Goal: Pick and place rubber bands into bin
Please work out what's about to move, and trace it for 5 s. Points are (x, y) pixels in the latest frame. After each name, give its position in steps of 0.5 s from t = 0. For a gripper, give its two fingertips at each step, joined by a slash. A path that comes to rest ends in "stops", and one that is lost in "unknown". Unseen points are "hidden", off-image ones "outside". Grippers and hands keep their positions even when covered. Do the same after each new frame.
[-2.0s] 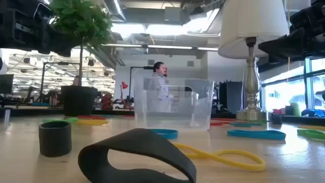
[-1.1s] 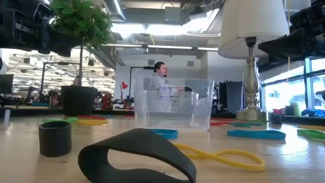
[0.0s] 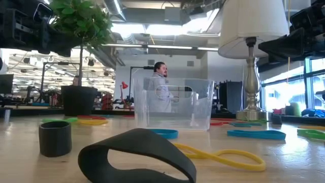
thin blue rubber band: (245, 124) (245, 124) (245, 124) (245, 124) (245, 124) (245, 124) (245, 124) (245, 124) (245, 120) (227, 94) (175, 55)
robot's right gripper: (260, 45)/(259, 46) (260, 45)/(259, 46) (259, 46)/(259, 46) (255, 30)/(255, 31) (225, 23)/(225, 23) (254, 82)/(255, 82) (254, 114)/(261, 112) (257, 129)/(263, 128) (256, 122)/(256, 122) (224, 61)/(224, 61) (179, 19)/(179, 19)

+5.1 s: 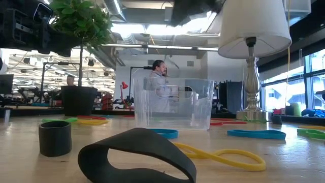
thin blue rubber band: (165, 47) (154, 106) (154, 106) (159, 121) stops
robot's left gripper: (81, 41)/(81, 41) (81, 41)/(81, 41) (81, 41)/(81, 41) (81, 41)/(81, 41) (81, 40)/(81, 40) (83, 30)/(83, 30) (80, 51)/(80, 51) (68, 85)/(68, 85) (57, 118)/(59, 118) (54, 124)/(60, 125) (55, 124)/(58, 125)
robot's right gripper: (171, 28)/(171, 28) (162, 101)/(163, 101) (163, 94)/(172, 95) (190, 78)/(201, 77) (240, 63)/(245, 64) (279, 86)/(281, 88) (287, 87)/(288, 89) stops

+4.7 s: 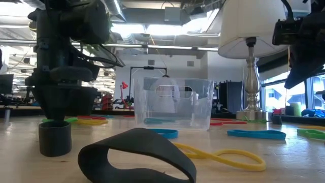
green rubber band: (60, 120) (60, 120) (81, 102) (103, 84) (162, 57) (178, 94) (173, 117) (172, 120) stops
robot's left gripper: (54, 124)/(60, 125) (55, 124)/(56, 125) (54, 123)/(54, 123) (103, 80)/(103, 80) (169, 37)/(169, 37) (175, 93)/(175, 93) (172, 102)/(173, 101) (156, 66)/(155, 65) (107, 51)/(106, 50) (80, 53)/(80, 53) (79, 50)/(79, 49)
robot's right gripper: (287, 86)/(287, 88) (287, 85)/(286, 87) (286, 85)/(286, 87) (287, 85)/(286, 87) (285, 84)/(285, 86) (283, 82)/(283, 84) (282, 80)/(281, 83) (273, 74)/(273, 77) (258, 78)/(262, 85) (301, 112)/(312, 113) (317, 133)/outside

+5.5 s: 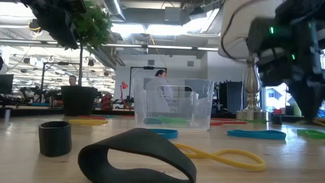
yellow rubber band: (312, 122) (238, 71) (174, 44) (165, 94) (168, 117) stops
robot's left gripper: (76, 48)/(76, 48) (77, 48)/(76, 48) (77, 48)/(76, 48) (77, 48)/(76, 48) (77, 48)/(76, 48) (77, 49)/(77, 49) (92, 49)/(92, 49) (109, 89)/(111, 88) (103, 113)/(105, 114) (98, 123)/(100, 124) (105, 117)/(107, 118)
robot's right gripper: (309, 121)/(309, 121) (236, 47)/(236, 47) (166, 32)/(166, 32) (170, 91)/(170, 91) (170, 82)/(176, 83) (189, 67)/(191, 68) (243, 70)/(243, 70) (266, 74)/(266, 75) stops

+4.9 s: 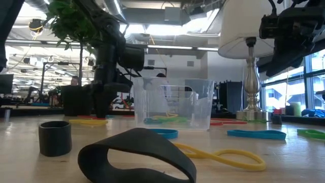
red rubber band: (91, 117) (93, 117) (93, 117) (93, 117) (99, 112) (113, 95) (139, 56) (156, 57) (165, 88) (165, 111) (162, 120)
robot's left gripper: (100, 121)/(102, 121) (109, 111)/(112, 111) (105, 116)/(109, 117) (103, 124)/(106, 125) (105, 120)/(105, 120) (121, 79)/(121, 79) (146, 29)/(146, 29) (163, 23)/(163, 22) (168, 78)/(168, 78) (166, 80)/(168, 80) (143, 48)/(143, 48)
robot's right gripper: (268, 75)/(268, 75) (267, 74)/(267, 75) (266, 73)/(266, 74) (263, 70)/(263, 71) (261, 69)/(261, 70) (261, 69)/(261, 69) (261, 68)/(260, 69) (257, 66)/(257, 67) (254, 70)/(254, 71) (254, 72)/(254, 73) (249, 65)/(249, 66)

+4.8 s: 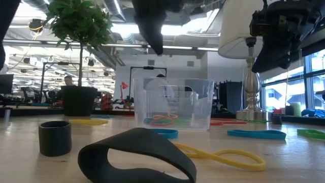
wide black rubber band: hidden hidden hidden hidden hidden hidden hidden hidden (180, 35) (185, 65) (196, 104)
robot's left gripper: (159, 55)/(160, 54) (117, 50)/(117, 50) (86, 53)/(86, 53) (79, 50)/(79, 50) (80, 48)/(80, 48) (85, 43)/(85, 43) (85, 43)/(85, 43) (83, 43)/(83, 43) stops
robot's right gripper: (252, 70)/(252, 71) (251, 57)/(251, 57) outside outside outside outside outside outside (184, 34)/(184, 34) (187, 87)/(187, 87) (180, 87)/(185, 89)

